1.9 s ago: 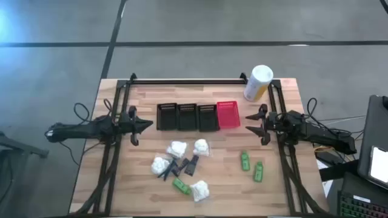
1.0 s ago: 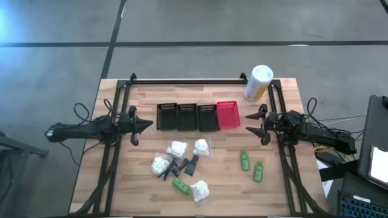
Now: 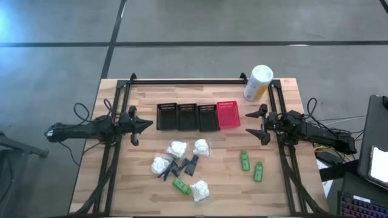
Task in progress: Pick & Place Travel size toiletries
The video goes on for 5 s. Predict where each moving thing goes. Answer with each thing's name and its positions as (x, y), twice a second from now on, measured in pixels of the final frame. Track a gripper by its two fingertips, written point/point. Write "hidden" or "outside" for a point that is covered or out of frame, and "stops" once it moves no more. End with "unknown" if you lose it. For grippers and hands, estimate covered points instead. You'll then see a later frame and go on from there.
robot's right gripper: (246, 129)/(245, 116) (245, 126)/(245, 116) (247, 125)/(244, 125) (246, 119)/(244, 120) (238, 142)/(241, 146) (243, 163)/(253, 164) (243, 163)/(254, 162) (240, 163)/(252, 160) (240, 164)/(252, 161) (239, 165)/(251, 163) (241, 165)/(248, 164)

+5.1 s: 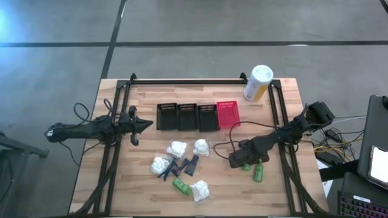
green bottle: (246, 161) hidden hidden (227, 116) (226, 116) stops
green bottle: (258, 172) (258, 172) (258, 172) (258, 172) (258, 172) (258, 172) (258, 172) hidden hidden (234, 157) (227, 135)
robot's right gripper: (241, 165)/(247, 164) (228, 152)/(232, 151) (223, 124)/(227, 123) (225, 118)/(229, 117) (222, 120)/(230, 118) (234, 133)/(245, 129) (250, 163)/(263, 162) (254, 172)/(268, 172) (253, 174)/(262, 174) (240, 165)/(244, 165) (225, 139)/(230, 138)

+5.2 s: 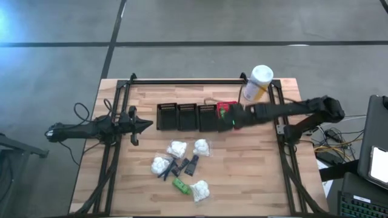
green bottle: (223, 121) (232, 113) (231, 116) hidden (231, 116) stops
robot's left gripper: (153, 123)/(153, 123) (153, 123)/(153, 123) (153, 123)/(153, 123) (153, 123)/(153, 123) (153, 123)/(153, 123) (153, 123)/(153, 123) (153, 123)/(153, 123) (153, 126)/(153, 126) (154, 130)/(154, 130) (161, 128)/(161, 130) (171, 156)/(172, 159)
robot's right gripper: (223, 124)/(228, 124) (227, 115)/(233, 114) (227, 117)/(236, 114) (221, 134)/(232, 128) (205, 151)/(216, 145) (205, 152)/(215, 147) (196, 151)/(206, 147) (193, 156)/(204, 154) (191, 154)/(202, 153) (214, 150)/(226, 142) (235, 144)/(244, 136)

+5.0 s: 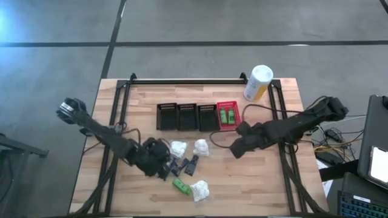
blue disposable razor: (169, 170) hidden hidden hidden hidden hidden (170, 125) (170, 118) stops
robot's left gripper: (171, 156)/(172, 159) (174, 165)/(176, 170) (171, 164)/(173, 170) (173, 166)/(174, 170) (174, 167)/(175, 168) (177, 164)/(177, 166) (168, 120)/(169, 121) (166, 115)/(167, 115) (167, 116)/(169, 116) (166, 113)/(167, 113) (165, 112)/(168, 113)

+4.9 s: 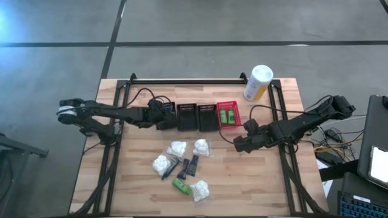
bag of cotton balls: (161, 164) (161, 164) (161, 164) hidden (161, 164) (163, 163) (158, 160) hidden hidden (152, 159) hidden
robot's left gripper: (165, 112)/(167, 112) (168, 113)/(173, 114) (180, 131)/(184, 134) (175, 166)/(177, 171) (179, 182)/(181, 187) (165, 159)/(169, 163) (157, 158)/(160, 161) (152, 149)/(156, 152) (171, 166)/(174, 171) (168, 164)/(173, 169) (169, 163)/(172, 169)

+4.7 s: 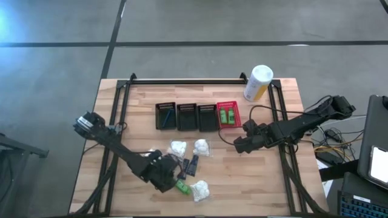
robot's left gripper: (172, 167)/(175, 173) (169, 163)/(172, 168) (167, 163)/(171, 168) (170, 166)/(170, 167) (168, 143)/(169, 143) (166, 112)/(167, 112) (163, 112)/(166, 112) (176, 119)/(179, 122) (172, 161)/(175, 167) (170, 168)/(175, 177) (169, 169)/(176, 176)
robot's right gripper: (236, 140)/(246, 134) (236, 140)/(247, 134) (237, 140)/(247, 134) (238, 140)/(248, 134) (238, 140)/(248, 134) (238, 140)/(248, 134) (238, 140)/(248, 135) (237, 141)/(248, 135) (238, 141)/(248, 135) (237, 139)/(248, 132) (238, 136)/(246, 126)

